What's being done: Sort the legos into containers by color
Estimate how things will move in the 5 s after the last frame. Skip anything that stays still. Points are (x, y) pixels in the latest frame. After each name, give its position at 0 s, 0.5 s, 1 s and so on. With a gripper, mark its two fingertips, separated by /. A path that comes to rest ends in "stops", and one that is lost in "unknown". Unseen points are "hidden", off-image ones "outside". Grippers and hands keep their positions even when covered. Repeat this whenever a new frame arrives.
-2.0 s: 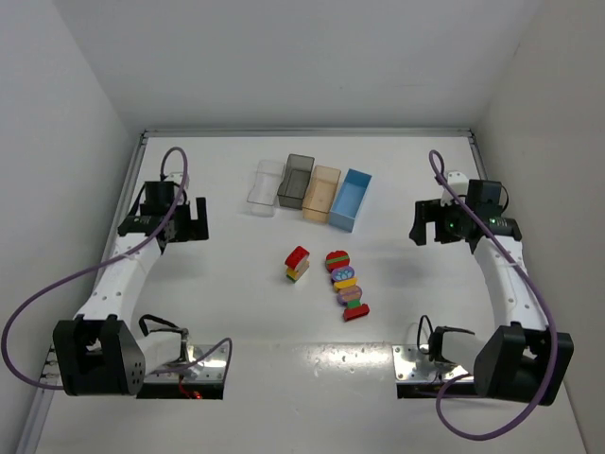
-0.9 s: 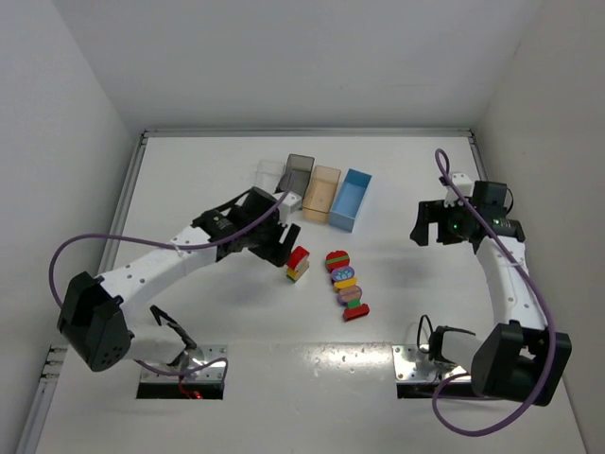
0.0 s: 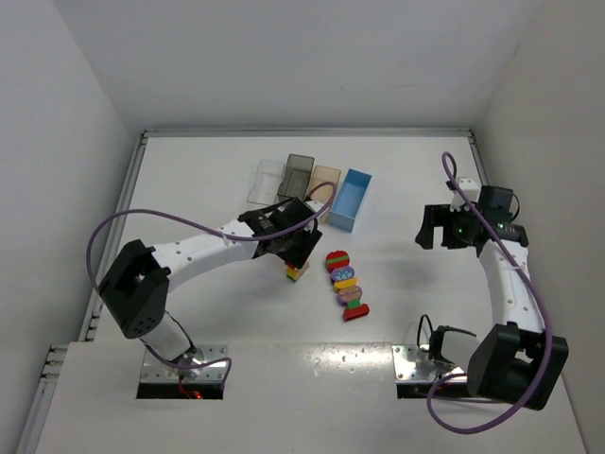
red rounded brick with flower print: (298, 258) (305, 264) (314, 237) (318, 233) (318, 233) (318, 234) (316, 222) (307, 209) (280, 213) (248, 209) (230, 206)
small green square brick: hidden hidden (321, 247) (327, 243) (327, 243) (327, 244) (325, 231) (316, 217) (290, 220) (259, 215) (242, 210)
yellow rounded brick with orange print: (297, 270) (309, 276) (328, 255) (336, 253) (336, 253) (335, 255) (340, 258) (346, 256) (329, 245) (285, 249) (272, 253)
flat green plate: (297, 274) (311, 283) (335, 263) (341, 261) (341, 261) (341, 263) (345, 267) (350, 266) (331, 255) (290, 258) (279, 262)
robot's left gripper: (287, 250)/(303, 260) (302, 257)/(309, 264) (312, 233)/(314, 237) (317, 228)/(317, 230) (317, 228)/(317, 230) (317, 229)/(317, 230) (317, 222)/(318, 224) (308, 208)/(310, 210) (278, 213)/(283, 216) (245, 208)/(252, 210) (223, 203)/(230, 204)
robot's right gripper: (417, 239)/(448, 237) (405, 242)/(431, 237) (374, 240)/(380, 232) (353, 247)/(353, 239) (343, 247)/(341, 237) (337, 251)/(337, 247) (342, 264)/(341, 259) (347, 259)/(348, 253) (340, 232)/(345, 227) (288, 247)/(291, 241) (272, 256)/(276, 248)

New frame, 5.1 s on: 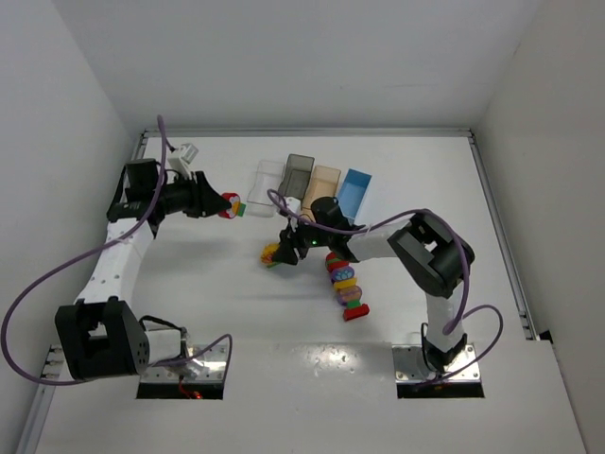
red rounded brick with flower print: (229, 205) (236, 212) (265, 229) (272, 229) (276, 228) (280, 214) (300, 190) (314, 187) (317, 190) (319, 203) (318, 203)
small green square brick: (240, 209) (247, 216) (275, 236) (280, 237) hidden hidden hidden hidden hidden (343, 205) (344, 203)
robot's left gripper: (223, 203)/(230, 204) (231, 209)/(236, 210) (265, 227)/(266, 227) (271, 223)/(271, 224) (276, 225)/(276, 227) (272, 201)/(274, 203) (293, 186)/(299, 189) (313, 178)/(321, 181) (313, 181)/(321, 184) (314, 178)/(327, 185) (259, 240)/(260, 256)
robot's right gripper: (272, 257)/(277, 247) (289, 270)/(297, 251) (278, 240)/(281, 226) (277, 243)/(279, 231) (278, 241)/(279, 237) (288, 249)/(288, 244) (332, 210)/(338, 207) (341, 190)/(349, 188) (341, 194)/(353, 191) (335, 192)/(355, 185) (338, 227)/(351, 213)

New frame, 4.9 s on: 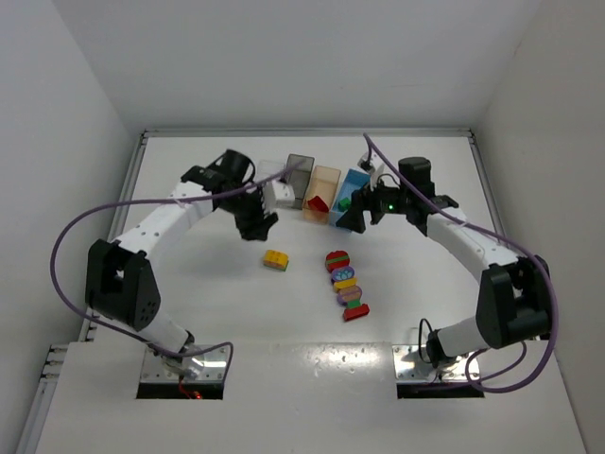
yellow rounded brick with orange print: (276, 259) (276, 259) (276, 259) (276, 259) (281, 253) (295, 226) (303, 215) (304, 217) (305, 217) (291, 183) (301, 172)
flat green plate: (275, 265) (275, 265) (275, 265) (276, 265) (282, 261) (301, 233) (309, 223) (310, 224) (311, 225) (324, 246) (338, 203)
robot's left gripper: (264, 223)/(267, 239) (266, 244)/(264, 262) (278, 249)/(274, 266) (282, 255)/(277, 268) (284, 252)/(283, 261) (296, 220)/(298, 223) (305, 210)/(305, 212) (307, 213)/(307, 215) (306, 213)/(306, 215) (294, 176)/(295, 179) (300, 162)/(307, 166)
robot's right gripper: (337, 222)/(351, 207) (341, 232)/(354, 217) (346, 228)/(360, 215) (348, 228)/(362, 216) (346, 228)/(359, 217) (333, 242)/(337, 229) (313, 240)/(314, 227) (305, 231)/(306, 225) (306, 229)/(306, 225) (320, 247)/(320, 242) (333, 205)/(337, 201)

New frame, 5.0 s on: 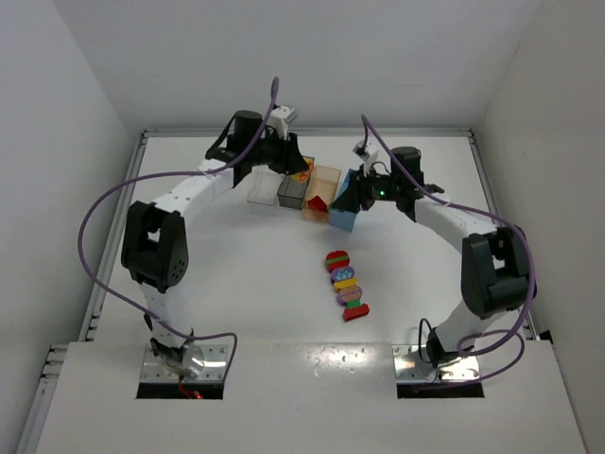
yellow rounded brick with orange print: (302, 171) (292, 188) (291, 183) (291, 190) hidden (291, 190) stops
flat green plate: (338, 201) (348, 197) hidden (352, 197) stops
robot's left gripper: (300, 162)/(307, 166) (291, 180)/(299, 183) (286, 168)/(300, 174) (294, 178)/(308, 185) (320, 240)/(316, 258) (342, 272)/(323, 290) (359, 269)/(329, 284) (355, 278)/(323, 288) (359, 270)/(329, 279) (355, 269)/(327, 278) (349, 275)/(324, 282)
robot's right gripper: (333, 205)/(337, 201) (339, 196)/(345, 192) (344, 193)/(350, 188) (342, 194)/(358, 184) (381, 199)/(403, 189) (429, 227)/(454, 230) (435, 226)/(458, 232) (440, 225)/(463, 233) stops

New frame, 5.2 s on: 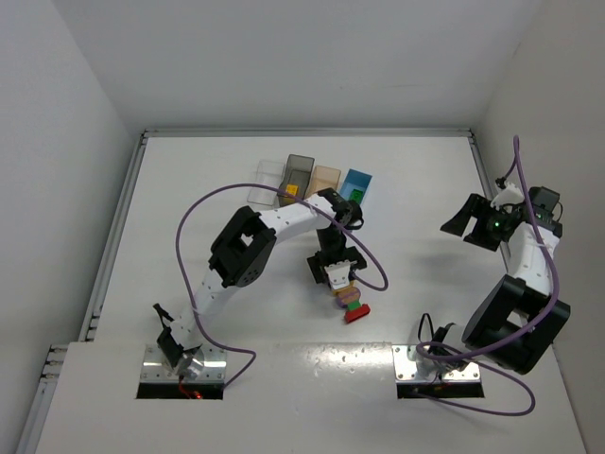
red, green-striped and purple rounded brick stack: hidden hidden hidden (329, 270) hidden hidden hidden hidden hidden (290, 277) (291, 281)
yellow, purple and green brick stack: (348, 295) (348, 295) (352, 288) (349, 272) (340, 256) (343, 249) (344, 244) (347, 244) (351, 242) (352, 247) (350, 260)
long red brick: (356, 313) (356, 313) (365, 301) (368, 277) (359, 254) (361, 245) (362, 240) (366, 240) (372, 239) (373, 243) (371, 254)
robot's left gripper: (351, 275)/(323, 284) (351, 277)/(324, 285) (348, 279)/(327, 287) (329, 260)/(321, 278) (319, 248)/(318, 271) (322, 236)/(322, 260) (324, 238)/(324, 261) (321, 239)/(322, 262) (306, 248)/(308, 272) (299, 266)/(302, 288) (318, 234)/(322, 253)
robot's right gripper: (443, 228)/(463, 238) (442, 228)/(463, 237) (441, 227)/(462, 237) (408, 233)/(424, 240) (375, 237)/(381, 248) (363, 240)/(370, 249) (361, 234)/(364, 240) (359, 238)/(360, 241) (369, 234)/(370, 238) (370, 240)/(371, 242) (368, 251)/(369, 252)

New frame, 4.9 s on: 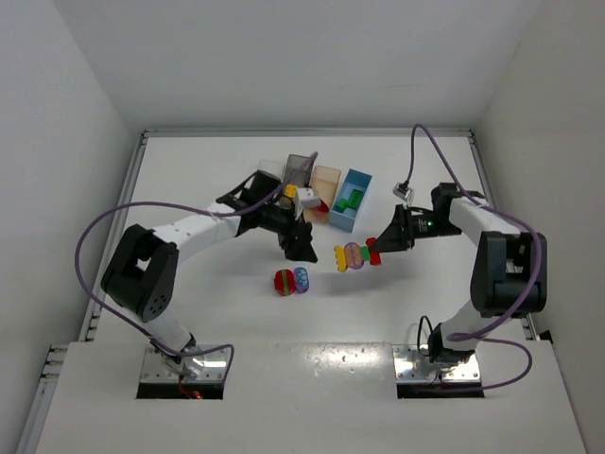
yellow, purple and green brick stack: (352, 256) (343, 266) (338, 266) (334, 264) (325, 272) (303, 277) (289, 242) (282, 201) (281, 204) (292, 219) (295, 224)
long red brick: (372, 251) (364, 258) (358, 255) (354, 252) (359, 249) (360, 228) (334, 185) (319, 184) (322, 189) (321, 190) hidden
robot's left gripper: (313, 240)/(318, 260) (332, 230)/(329, 245) (338, 248)/(334, 261) (337, 257)/(336, 262) (329, 269)/(327, 274) (303, 273)/(301, 278) (286, 223)/(291, 231) (275, 196)/(283, 203) (276, 199)/(283, 206) (291, 216)/(294, 223) (295, 220)/(297, 226)
robot's right gripper: (369, 249)/(370, 250) (360, 267)/(360, 264) (355, 257)/(355, 252) (350, 252)/(350, 248) (358, 246)/(358, 241) (360, 227)/(363, 225) (316, 181)/(321, 180) (315, 180)/(323, 180) (310, 186)/(326, 184) (313, 200)/(310, 196) (309, 217)/(302, 208)

